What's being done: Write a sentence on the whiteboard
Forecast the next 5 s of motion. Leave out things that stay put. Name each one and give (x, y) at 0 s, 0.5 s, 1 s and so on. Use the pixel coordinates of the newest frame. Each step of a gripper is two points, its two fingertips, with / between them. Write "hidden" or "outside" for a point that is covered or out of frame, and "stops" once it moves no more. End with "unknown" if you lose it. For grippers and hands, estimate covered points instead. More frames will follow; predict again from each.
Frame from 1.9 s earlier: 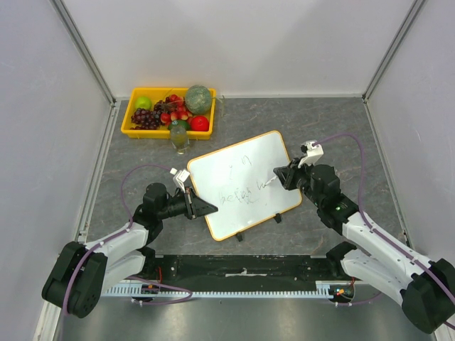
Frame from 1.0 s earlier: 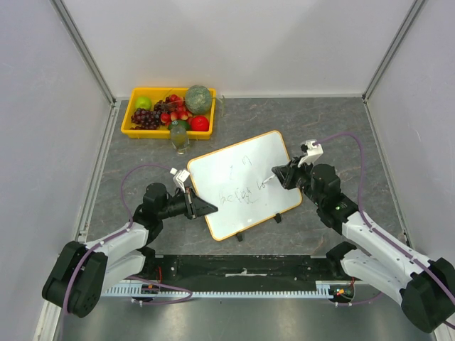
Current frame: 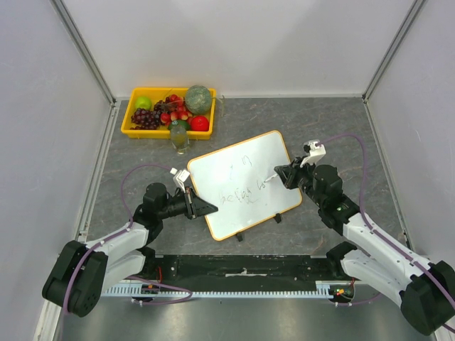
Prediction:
white marker pen: (277, 175) (279, 177) (279, 176) (279, 175) (280, 172) (282, 170) (284, 173) (283, 174) (283, 173) stops
robot's right gripper: (278, 167)/(279, 167) (280, 171)/(282, 171) (281, 171)/(282, 170) (279, 166)/(281, 165) (281, 163)/(282, 163) (282, 160)/(283, 160) (286, 165)/(287, 165) (282, 166)/(284, 166) (284, 165)/(286, 165) (287, 161)/(288, 161) (284, 161)/(285, 161)

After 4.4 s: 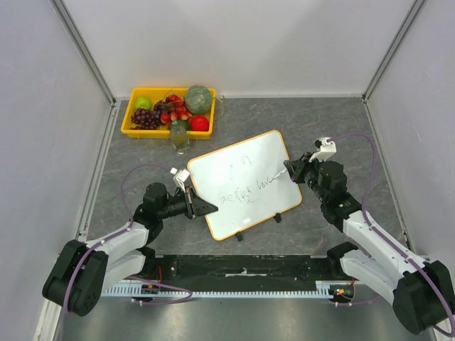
white marker pen: (286, 170) (284, 169) (283, 173) (284, 176) (287, 175) (287, 174) (281, 175) (262, 181) (241, 186) (233, 184) (231, 183)
robot's right gripper: (287, 161)/(289, 161) (284, 161)/(286, 161) (283, 164)/(284, 164) (284, 168)/(286, 168) (287, 167)/(289, 167) (288, 166)/(289, 165) (281, 168)/(283, 167) (258, 177)/(260, 176) (238, 178)/(240, 178) (230, 174)/(232, 174) (229, 173)/(231, 173)

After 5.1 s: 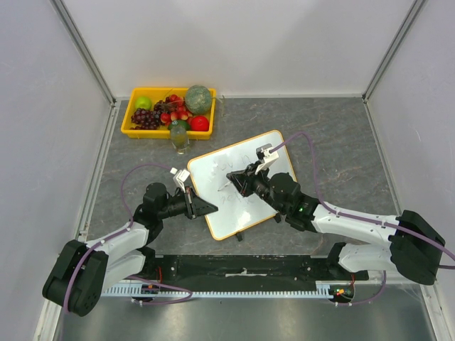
white marker pen: (230, 183) (232, 188) (232, 194) (232, 194) (232, 191) (234, 190) (235, 191) (234, 193) (236, 193) (243, 188) (242, 189)
robot's right gripper: (229, 173)/(231, 173) (231, 179)/(233, 178) (232, 187)/(233, 186) (232, 186)/(234, 186) (231, 180)/(233, 179) (235, 178)/(236, 178) (236, 180)/(238, 179) (234, 184)/(235, 183) (232, 186)/(233, 185) (245, 179)/(246, 178) (240, 181)/(241, 180)

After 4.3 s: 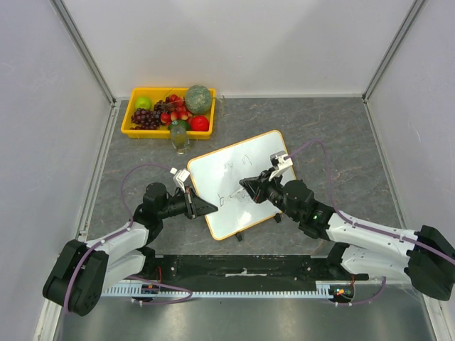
white marker pen: (243, 188) (242, 189) (241, 189) (240, 189) (239, 189) (239, 188) (241, 190) (247, 187) (253, 183) (249, 183) (248, 186)
robot's right gripper: (242, 180)/(244, 179) (241, 181)/(243, 180) (239, 180)/(241, 179) (243, 178)/(245, 177) (243, 174)/(245, 173) (239, 177)/(240, 177) (241, 182)/(242, 182) (245, 181)/(246, 181) (252, 175)/(254, 174) (247, 174)/(249, 173) (247, 176)/(249, 175)

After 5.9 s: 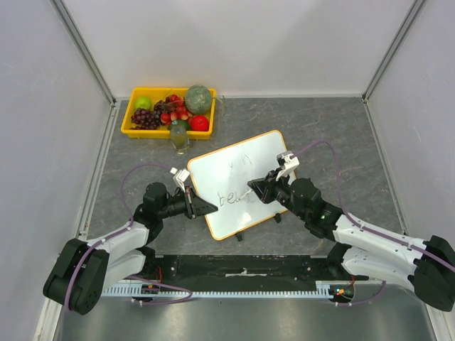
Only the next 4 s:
white marker pen: (252, 190) (252, 186) (253, 181) (252, 180) (252, 182) (253, 187) (253, 187) (253, 183) (255, 181)
robot's right gripper: (250, 181)/(252, 181) (246, 172)/(248, 171) (247, 172)/(249, 171) (252, 171)/(254, 171) (252, 173)/(253, 172) (253, 180)/(255, 180) (253, 179)/(255, 179) (252, 173)/(254, 173) (255, 172)/(257, 171)

